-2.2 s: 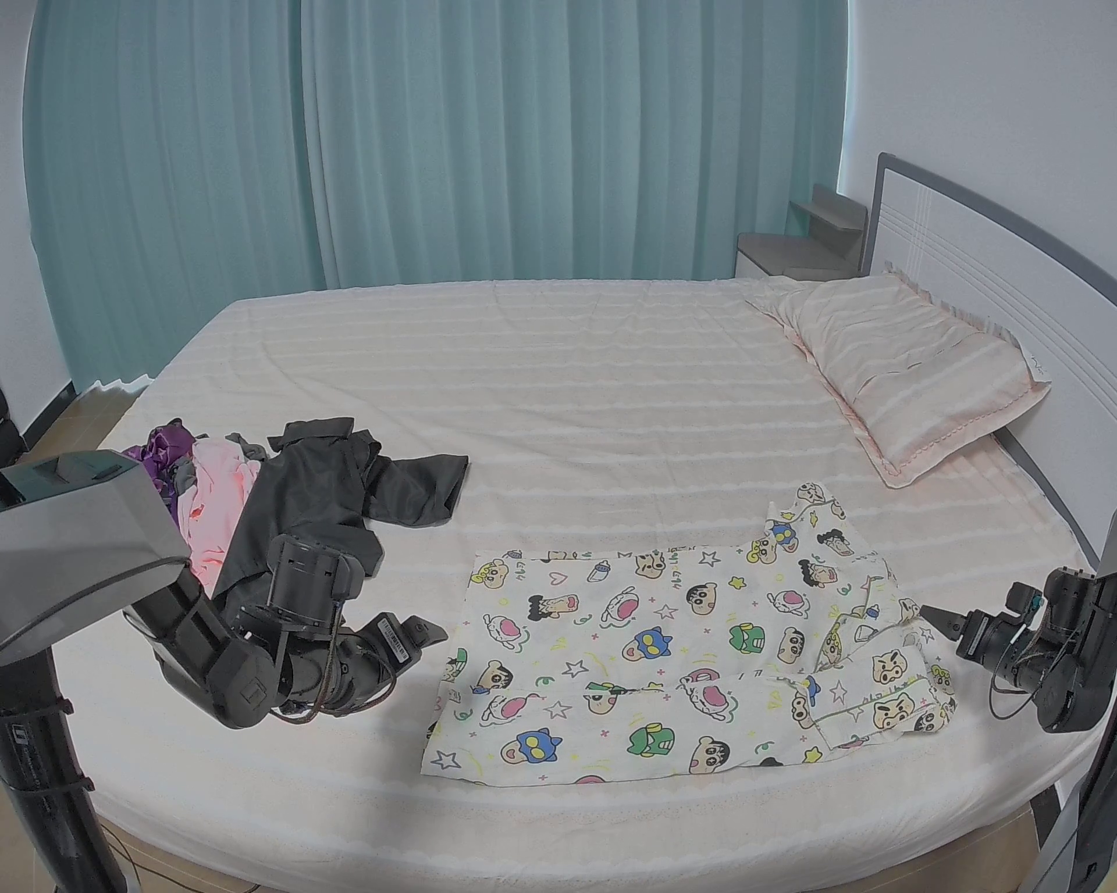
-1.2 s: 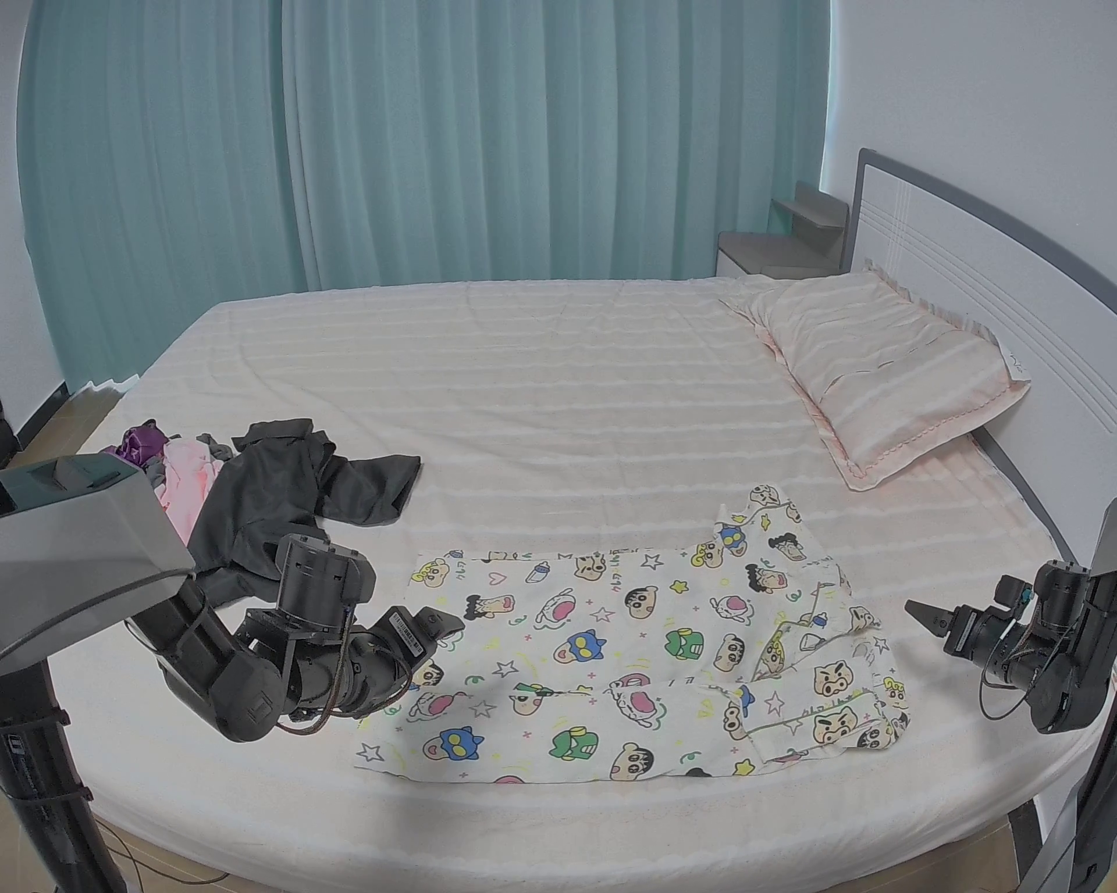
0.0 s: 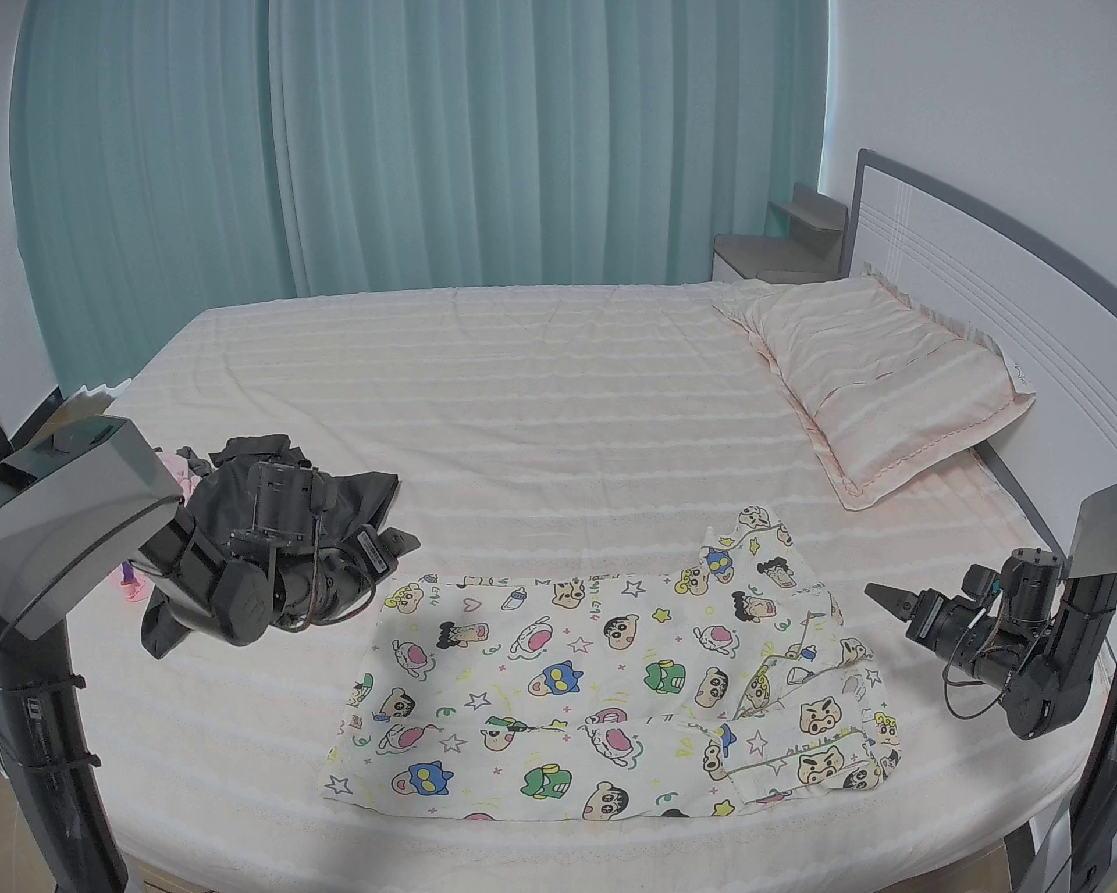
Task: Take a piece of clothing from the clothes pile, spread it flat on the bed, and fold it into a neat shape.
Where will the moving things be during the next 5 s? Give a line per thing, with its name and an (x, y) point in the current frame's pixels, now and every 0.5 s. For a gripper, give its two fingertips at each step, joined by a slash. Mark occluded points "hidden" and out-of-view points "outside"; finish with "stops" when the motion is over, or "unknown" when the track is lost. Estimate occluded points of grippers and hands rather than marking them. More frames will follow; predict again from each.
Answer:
robot's left gripper: (354, 594)/(413, 547) (369, 581)/(427, 547) (389, 593)/(445, 561) (415, 581)/(427, 575) (409, 575)/(412, 573) (410, 579)/(413, 577) (410, 579)/(413, 577) (410, 578)/(413, 576) (409, 577)/(412, 575) (403, 561)/(406, 559) (400, 536)/(404, 534)
robot's right gripper: (870, 589)/(909, 613) (846, 589)/(887, 617) (844, 591)/(886, 618) (823, 575)/(867, 605) (785, 531)/(832, 560) (751, 551)/(799, 573) (760, 535)/(809, 555) (744, 547)/(795, 561) (769, 554)/(771, 555) (777, 533)/(778, 534) (782, 517)/(784, 518)

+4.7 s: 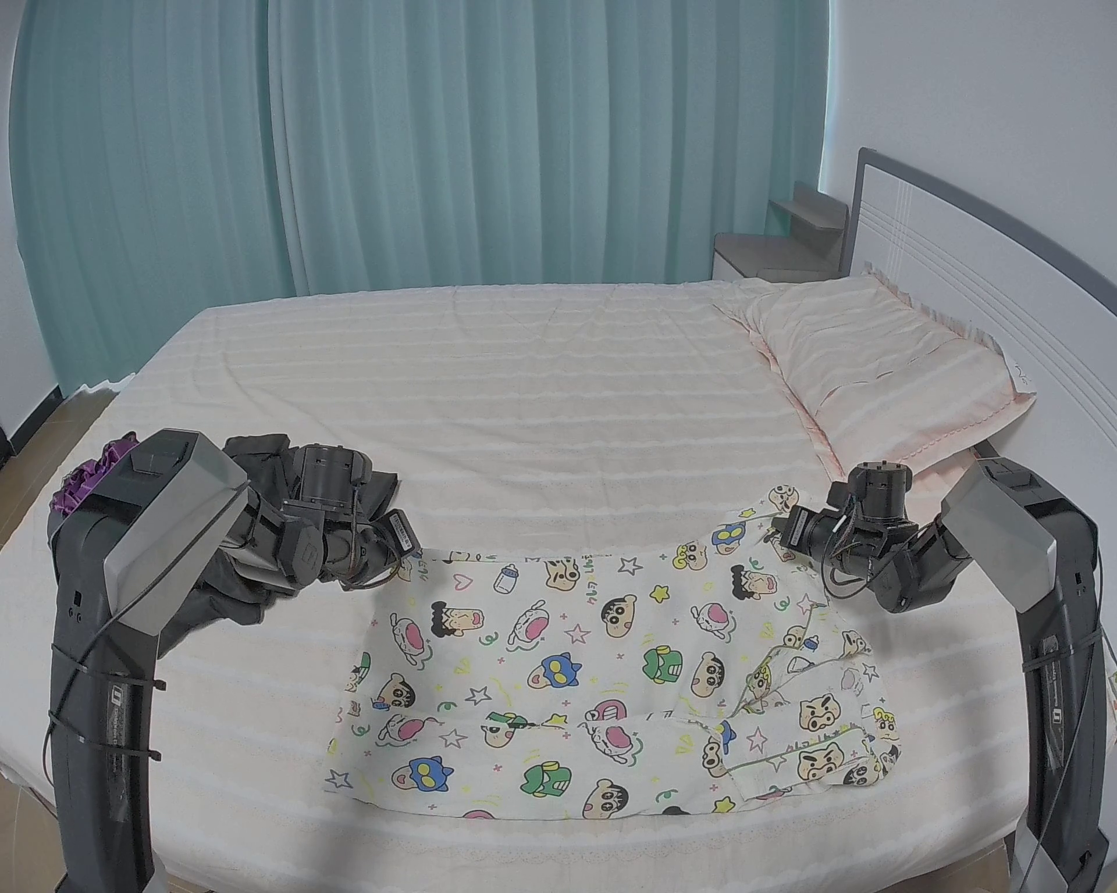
white cartoon-print shirt: (620, 673) (620, 666) (619, 673) (618, 680) (616, 707) (614, 718) stops
robot's left gripper: (402, 552)/(405, 550) (400, 536)/(404, 534) (397, 544)/(400, 542) (384, 571)/(387, 570) (383, 627)/(386, 626) (385, 681)/(400, 677) (333, 688)/(403, 663) (331, 676)/(375, 612) (339, 667)/(373, 597) (340, 678)/(375, 610) (341, 682)/(376, 614)
robot's right gripper: (779, 522)/(781, 522) (783, 515)/(784, 516) (795, 531)/(796, 531) (810, 550)/(812, 550) (815, 616)/(817, 616) (807, 669)/(818, 667) (819, 668)/(869, 662) (811, 655)/(858, 656) (793, 662)/(842, 663) (821, 668)/(823, 668) (854, 678)/(857, 678)

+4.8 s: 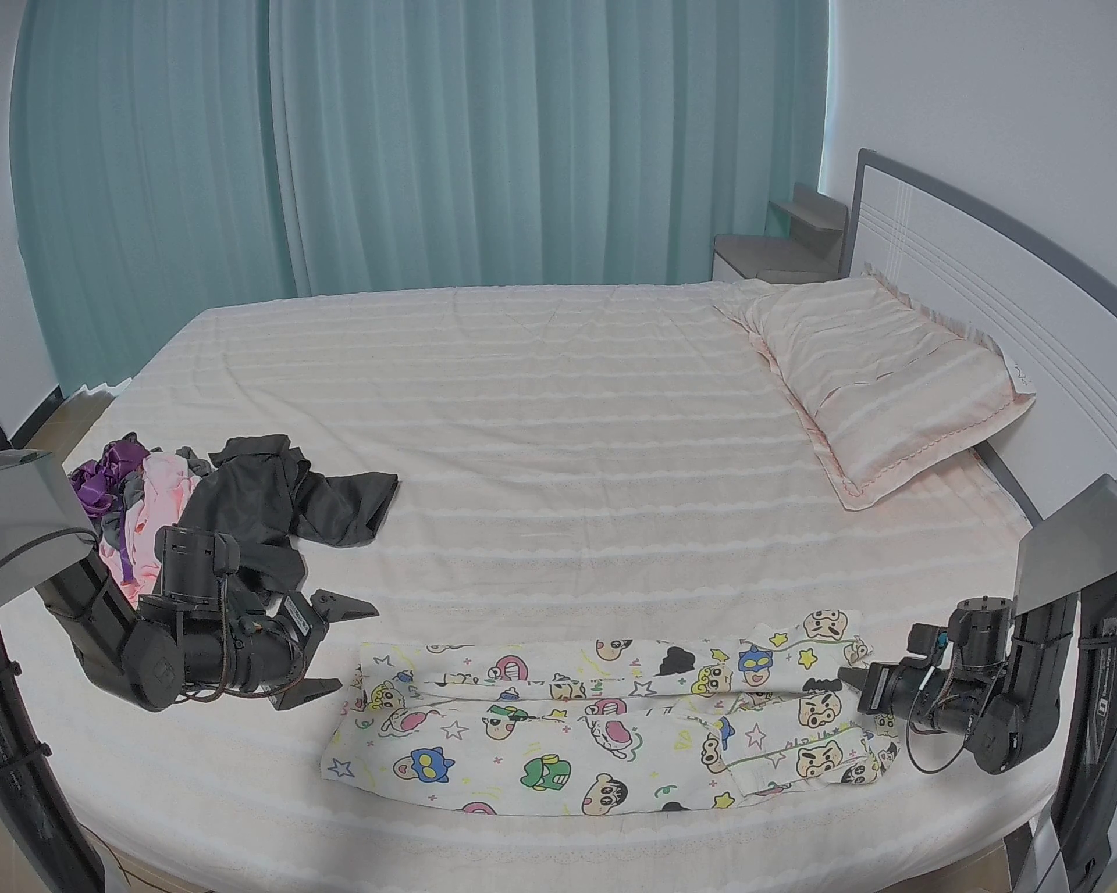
white cartoon-print shirt: (616, 719) (616, 720) (616, 720) (616, 720) (616, 720) (614, 711) (612, 699) (633, 694) (678, 694) (696, 701) (696, 701)
robot's left gripper: (340, 681)/(375, 613) (341, 683)/(376, 615) (342, 684)/(377, 616) (342, 684)/(377, 616) (342, 684)/(377, 617) (342, 685)/(378, 618) (345, 686)/(381, 619) (345, 685)/(381, 619) (350, 688)/(387, 622) (435, 652)/(494, 612) (457, 668)/(525, 651)
robot's right gripper: (842, 671)/(844, 671) (851, 681)/(861, 682) (835, 638)/(886, 642) (762, 626)/(816, 634) (785, 632)/(834, 648) (820, 597)/(861, 638) (816, 605)/(858, 648) (819, 603)/(861, 646) (820, 599)/(862, 642) stops

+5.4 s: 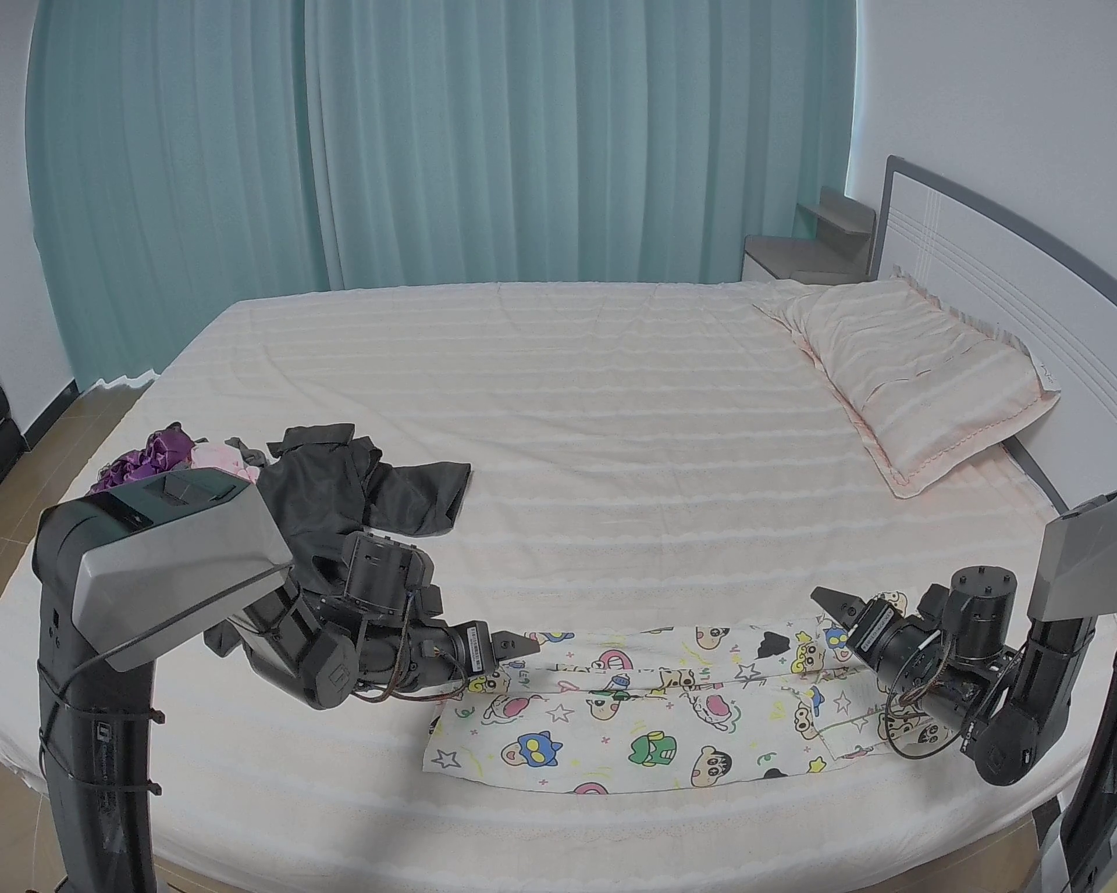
robot's left gripper: (466, 663)/(534, 647) (494, 662)/(500, 661) (477, 679)/(480, 679) (463, 697)/(484, 695) (425, 657)/(489, 626) (445, 647)/(509, 620) (456, 661)/(521, 636) (480, 647)/(482, 646) (478, 609)/(481, 608) (469, 601)/(473, 599) (432, 606)/(494, 573)

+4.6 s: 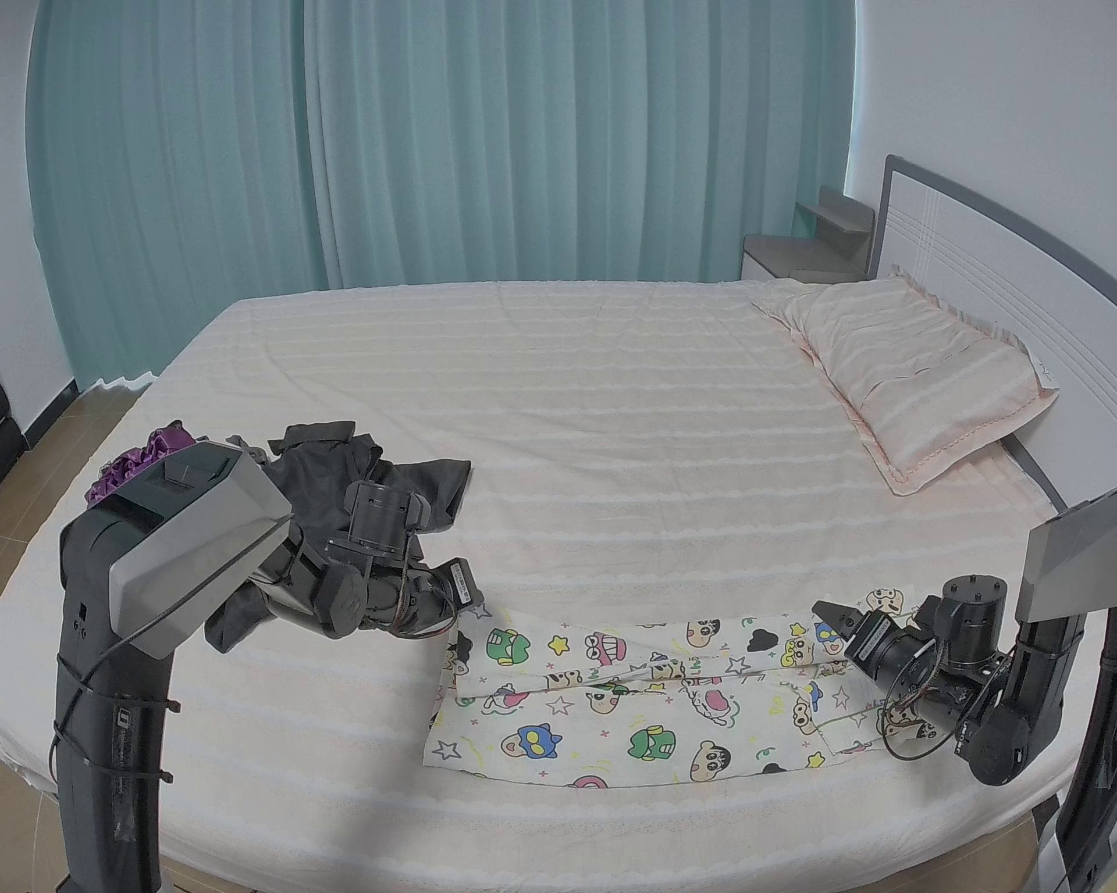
robot's left gripper: (464, 604)/(478, 597) (431, 604)/(492, 567) (498, 623)/(561, 566) (553, 639)/(624, 602) (549, 688)/(626, 671) (518, 693)/(597, 682) (462, 691)/(541, 677) (423, 688)/(500, 675) (405, 684)/(480, 681) (434, 689)/(508, 690) (447, 694)/(522, 700)

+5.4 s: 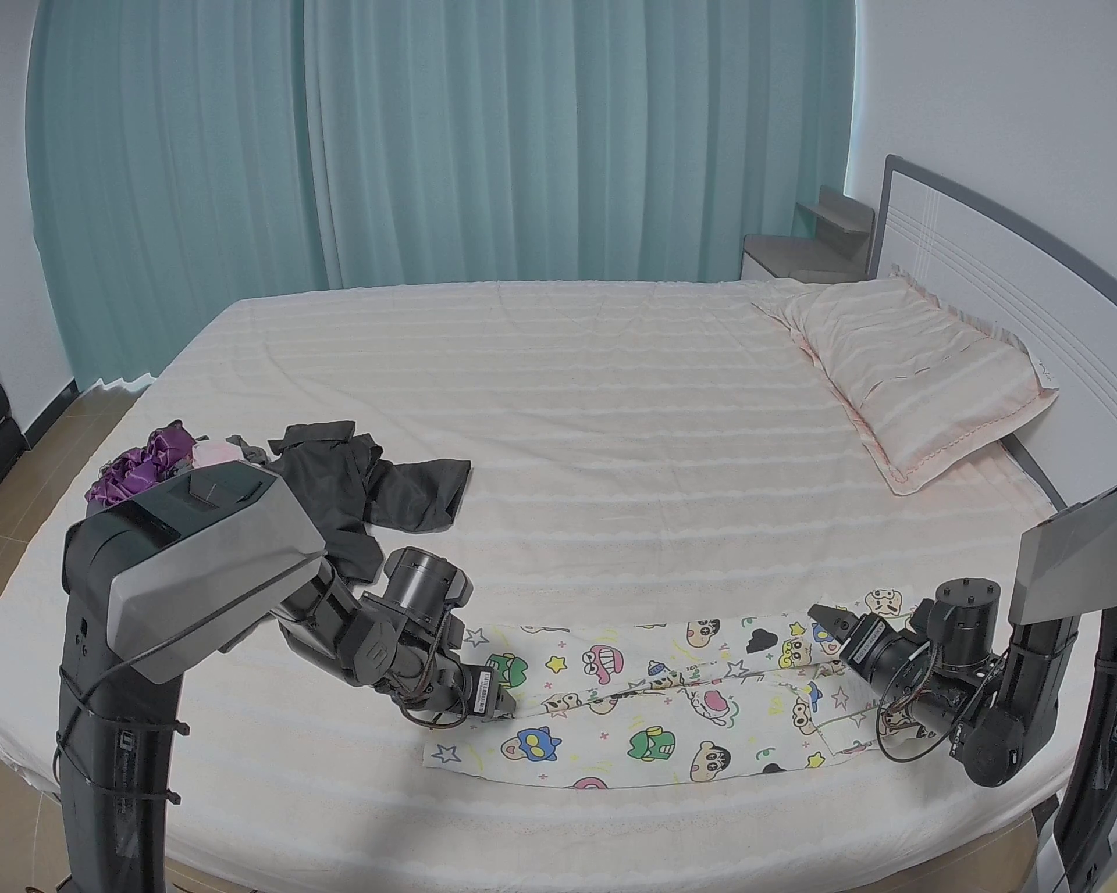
white cartoon-print shirt: (691, 696) (689, 696) (663, 695) (626, 694) (517, 688) (475, 680) (524, 678) (580, 679) (601, 673) (599, 672) (600, 684)
robot's left gripper: (456, 699)/(512, 707) (478, 705)/(482, 705) (442, 682)/(447, 682) (393, 663)/(397, 663) (254, 627)/(257, 626) (229, 595)/(233, 593) (416, 551)/(421, 549) (583, 540)/(589, 537) (645, 525)/(651, 522) (608, 545)/(696, 493) (545, 568)/(630, 508)

